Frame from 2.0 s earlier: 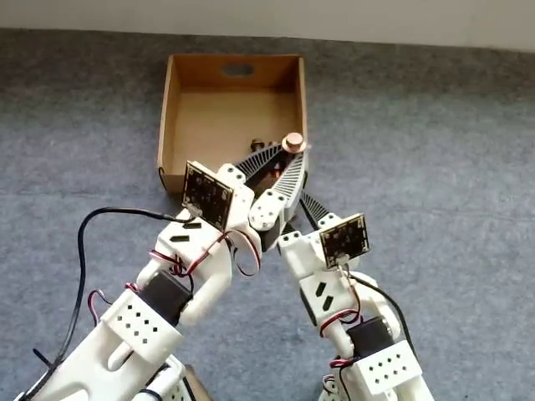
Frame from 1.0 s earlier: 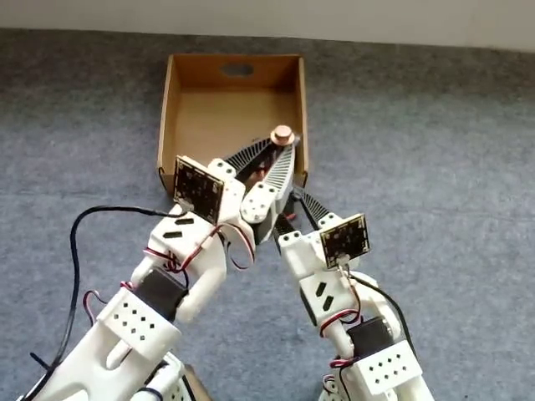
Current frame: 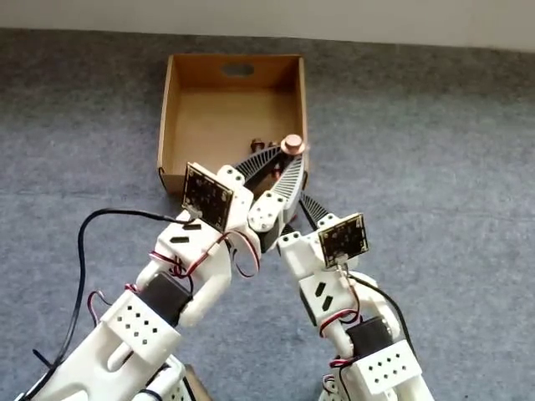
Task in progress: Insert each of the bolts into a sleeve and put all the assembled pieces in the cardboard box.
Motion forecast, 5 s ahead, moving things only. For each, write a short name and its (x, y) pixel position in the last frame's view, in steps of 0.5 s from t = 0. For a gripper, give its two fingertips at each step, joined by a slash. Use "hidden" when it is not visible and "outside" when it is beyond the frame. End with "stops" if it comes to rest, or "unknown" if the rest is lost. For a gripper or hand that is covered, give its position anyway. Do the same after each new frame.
copper bolt: (292, 163) (290, 163) (284, 162) (285, 166) (283, 176) (288, 175) (290, 174) (291, 175) (291, 176) (292, 183) (292, 191)
left gripper: (286, 148)/(305, 150) (284, 147)/(304, 150) (279, 146)/(298, 148) (279, 151)/(298, 152) (278, 161)/(298, 163) (284, 159)/(303, 163) (287, 159)/(306, 163) (287, 160)/(306, 164) (288, 160)/(307, 164) (284, 167)/(311, 174) (280, 173)/(307, 180)

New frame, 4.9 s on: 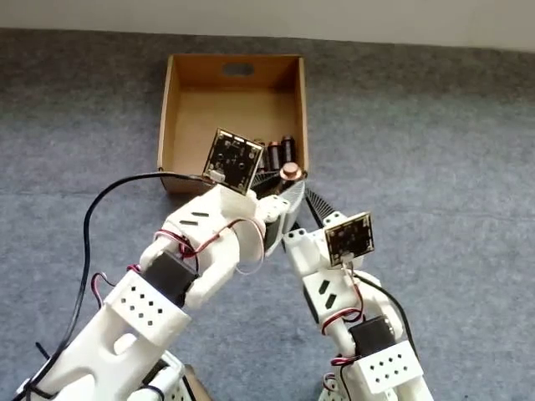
copper bolt: (292, 189) (293, 198) (293, 199) (299, 167) (306, 134) (284, 108) (253, 120) (242, 135) (241, 144) (242, 150) (242, 155)
black sleeve: hidden (291, 200) (291, 200) (298, 167) (306, 134) (284, 108) (253, 119) (242, 135) (241, 144) hidden (242, 155)
left gripper: (281, 174)/(306, 180) (277, 170)/(313, 182) (225, 145)/(232, 145) (191, 198)/(199, 199) (158, 251)/(165, 252) (151, 261)/(158, 263) stops
right gripper: (278, 194)/(303, 189) (278, 194)/(303, 189) (278, 194)/(303, 189) (284, 161)/(310, 157) (291, 128)/(317, 126) (271, 108)/(294, 105) (243, 123)/(262, 120) (233, 139)/(251, 136) (233, 147)/(251, 145) (234, 152)/(251, 150) (232, 157)/(251, 155)

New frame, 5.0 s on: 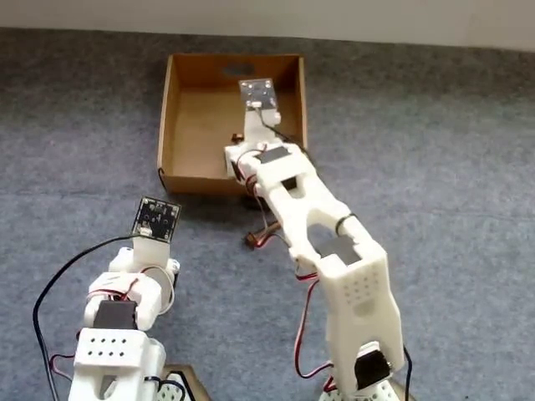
right gripper: (232, 157)/(251, 155) (228, 160)/(251, 155) (229, 135)/(252, 132) (250, 115)/(274, 112) (256, 134)/(281, 129) (253, 165)/(278, 160) (251, 188)/(275, 183) (248, 212)/(271, 207) (245, 212)/(269, 208) (240, 211)/(265, 206) (237, 214)/(262, 209)

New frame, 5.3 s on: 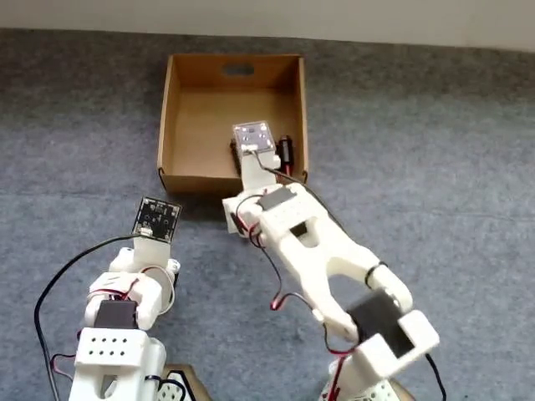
right gripper: (239, 216)/(264, 211) (240, 236)/(260, 223) (236, 229)/(255, 214) (256, 221)/(276, 208) (293, 212)/(315, 206) (335, 248)/(356, 244) (345, 254)/(366, 250) (344, 251)/(366, 247) (342, 252)/(363, 246) (345, 250)/(363, 244) (348, 246)/(365, 241)

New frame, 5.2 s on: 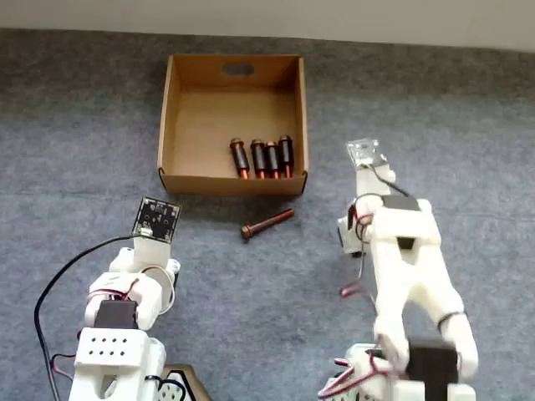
copper bolt: (267, 223) (267, 223) (267, 223) (267, 223) (267, 223) (267, 223) (268, 222) (271, 221) (272, 221) (262, 232) (243, 257)
left gripper: (151, 261)/(158, 263) (151, 256)/(158, 258) (151, 250)/(158, 252) (178, 240)/(185, 244) (222, 227)/(230, 234) (245, 223)/(256, 236) (251, 221)/(262, 236) (253, 220)/(263, 234) (255, 221)/(262, 231) (248, 231)/(255, 242) (229, 253)/(233, 265)
right gripper: (349, 244)/(366, 240) (342, 237)/(362, 235) (335, 230)/(358, 229) stops

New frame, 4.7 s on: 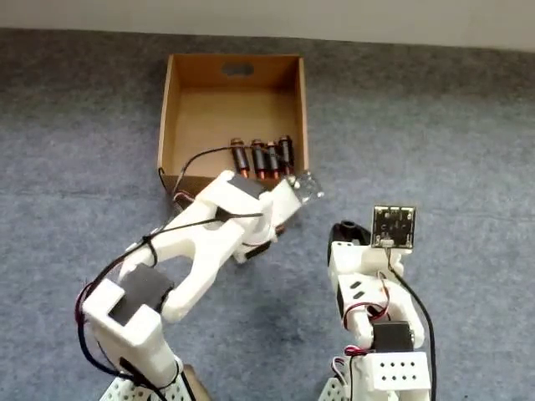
copper bolt: (258, 236) (232, 271) (232, 281) (230, 279) (226, 276) (224, 271) (232, 259) stops
left gripper: (245, 236)/(252, 246) (219, 265)/(221, 278) (213, 261)/(217, 281) (210, 260)/(216, 279) (209, 264)/(218, 282) (210, 258)/(217, 272) (210, 247)/(224, 250) (210, 238)/(226, 240) (213, 237)/(234, 238) (215, 240)/(237, 240) (216, 245)/(237, 245)

